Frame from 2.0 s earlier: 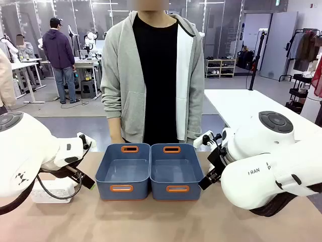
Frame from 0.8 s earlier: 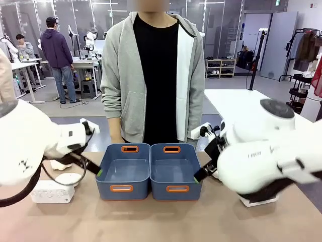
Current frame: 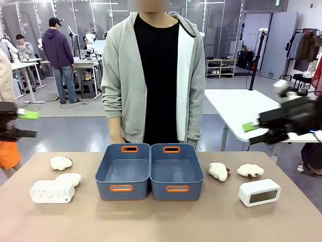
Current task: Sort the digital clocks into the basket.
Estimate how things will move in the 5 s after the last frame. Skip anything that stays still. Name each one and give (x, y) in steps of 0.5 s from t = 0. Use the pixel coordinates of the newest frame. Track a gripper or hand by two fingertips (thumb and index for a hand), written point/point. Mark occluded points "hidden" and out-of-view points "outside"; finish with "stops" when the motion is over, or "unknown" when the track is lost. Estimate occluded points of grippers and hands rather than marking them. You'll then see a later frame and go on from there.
white cloud plush toy: (61, 163) (61, 163) (61, 163) (65, 161) (74, 158) (85, 144) (109, 140) (127, 174) stops
hand on the left: (125, 150)/(121, 155) (125, 150)/(121, 155) (119, 147)/(114, 153) (107, 145)/(100, 152) (96, 151)/(87, 161) (92, 145)/(84, 155) (117, 139)/(111, 150) (142, 173)/(135, 181) (135, 139)/(130, 150) (111, 147)/(106, 152) (123, 147)/(119, 153)
hand on the right: outside outside outside outside outside (196, 154)/(198, 159) (201, 153)/(203, 158) (209, 150)/(211, 155) (198, 148)/(200, 152) (193, 143)/(194, 147) (193, 144)/(195, 149)
robot's left gripper: (41, 120)/(40, 135) outside outside outside stops
robot's right gripper: (246, 143)/(240, 130) (312, 163)/(321, 144) (316, 164)/outside (320, 165)/outside (319, 165)/outside (319, 165)/outside (319, 165)/outside (318, 166)/outside (284, 169)/(284, 171) (264, 174)/(269, 190) (270, 175)/(276, 189)

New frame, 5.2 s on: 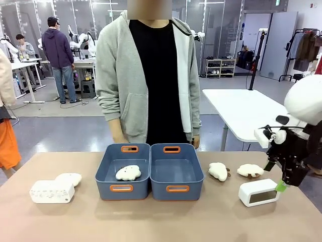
white digital clock with dark display: (260, 193) (260, 193) (260, 193) (260, 193) (258, 190) (250, 172) (251, 166) (262, 162) (227, 161) (192, 161) (172, 163)
white cloud plush toy: (219, 171) (219, 171) (219, 171) (219, 171) (219, 171) (219, 171) (206, 145) (190, 112) (164, 132) (138, 152) (122, 164)
hand on the left: (128, 147)/(124, 153) (137, 147)/(132, 153) (138, 147)/(133, 153) (142, 147)/(137, 153) (141, 147)/(136, 153) (141, 146)/(136, 152) (138, 145)/(134, 151) (137, 145)/(133, 151) (131, 145)/(127, 151) (125, 145)/(121, 151) (121, 146)/(117, 152)
hand on the right: (193, 145)/(195, 149) (197, 148)/(198, 153) (200, 150)/(202, 154) (203, 150)/(205, 155) (206, 151)/(209, 156) (208, 157)/(216, 164) (196, 142)/(203, 151) (184, 110)/(189, 120) (163, 121)/(167, 130) (142, 131)/(145, 139) (130, 138)/(131, 145)
robot's right gripper: (267, 172)/(277, 190) (257, 175)/(271, 194) (252, 180)/(264, 199) (252, 196)/(253, 198) (253, 195)/(255, 198) (239, 170)/(244, 180) (251, 158)/(256, 171) (250, 157)/(256, 171) (245, 160)/(251, 173) (193, 148)/(196, 161) (163, 160)/(164, 170)

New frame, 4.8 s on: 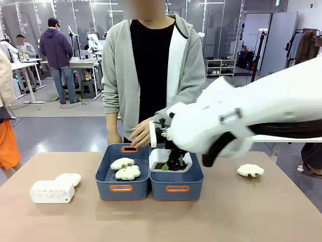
white digital clock with dark display: (171, 161) (173, 166) (176, 172) (177, 175) stops
white cloud plush toy: (68, 180) (68, 180) (68, 180) (68, 180) (68, 180) (68, 180) (68, 180) (69, 180) (70, 181) (70, 181) (89, 161)
hand on the left: (121, 145)/(117, 151) (121, 147)/(117, 153) (121, 149)/(116, 155) (125, 149)/(120, 155) (134, 145)/(130, 152) (139, 141)/(135, 148) (137, 139)/(133, 145) (123, 146)/(118, 152) (105, 161)/(97, 167) (86, 177)/(76, 182) (98, 155)/(91, 164)
hand on the right: (130, 138)/(131, 145) outside outside outside outside (203, 151)/(205, 156) (200, 153)/(203, 158) (197, 154)/(199, 159) outside outside outside
robot's right gripper: (164, 157)/(165, 168) (169, 161)/(170, 172) (170, 161)/(171, 177) (171, 159)/(172, 176) (171, 160)/(171, 176) (175, 154)/(174, 170) (226, 140)/(223, 146) (291, 174)/(289, 168) (316, 185)/(317, 174) (314, 183)/(314, 172) (314, 183)/(315, 172)

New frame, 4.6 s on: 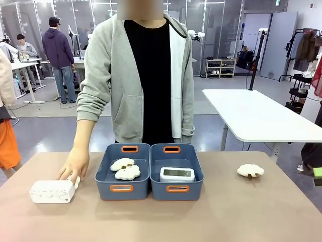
white digital clock with buttons: (52, 192) (52, 192) (52, 192) (52, 192) (52, 192) (52, 192) (52, 192) (50, 194) (88, 170) (126, 146) (148, 144)
white cloud plush toy: (70, 181) (93, 155) (115, 142) (132, 176) stops
hand on the left: (82, 180)/(72, 186) (102, 149)/(96, 159) (123, 132)/(120, 144) (144, 169)/(139, 180) (146, 168)/(140, 179) (140, 127)/(140, 132) (110, 146)/(105, 151) (132, 146)/(128, 152) (132, 139)/(128, 146) (132, 131)/(128, 139) (134, 131)/(130, 139)
hand on the right: outside outside (195, 151)/(197, 156) (199, 148)/(201, 152) (202, 146)/(200, 152) (194, 147)/(195, 152) (193, 145)/(195, 150) (194, 147)/(196, 152) (203, 147)/(205, 152) (212, 146)/(214, 151) (221, 151)/(226, 157)
robot's left gripper: outside outside (18, 166)/(4, 159) (36, 178)/(36, 159) (34, 183)/(34, 164) (47, 191)/(54, 171) (52, 203)/(59, 184) (57, 200)/(58, 196) (65, 184)/(66, 175) (129, 138)/(129, 128) (171, 152)/(168, 144)

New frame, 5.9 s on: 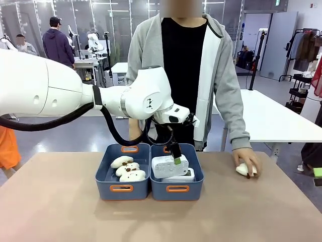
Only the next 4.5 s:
white cloud plush toy: (248, 170) (215, 142) (154, 132) (120, 164) (117, 165) stops
hand on the left: (141, 138)/(137, 145) (140, 138)/(136, 144) (135, 140)/(131, 145) (128, 137)/(124, 143) (122, 142)/(119, 149) (124, 149)/(120, 155) (120, 150)/(116, 156) (130, 147)/(125, 153) (140, 142)/(136, 149) (145, 140)/(141, 147)
hand on the right: (237, 165)/(250, 175) (208, 135)/(219, 150) (151, 125)/(151, 139) (117, 153)/(115, 163) (125, 128)/(121, 140) (195, 135)/(197, 139) (191, 146)/(193, 151) (191, 148)/(193, 153) (200, 151)/(203, 157) (202, 151)/(205, 156)
robot's left gripper: (179, 164)/(173, 151) (157, 144)/(148, 133) (114, 121)/(103, 125) (25, 150)/(19, 162) outside stops

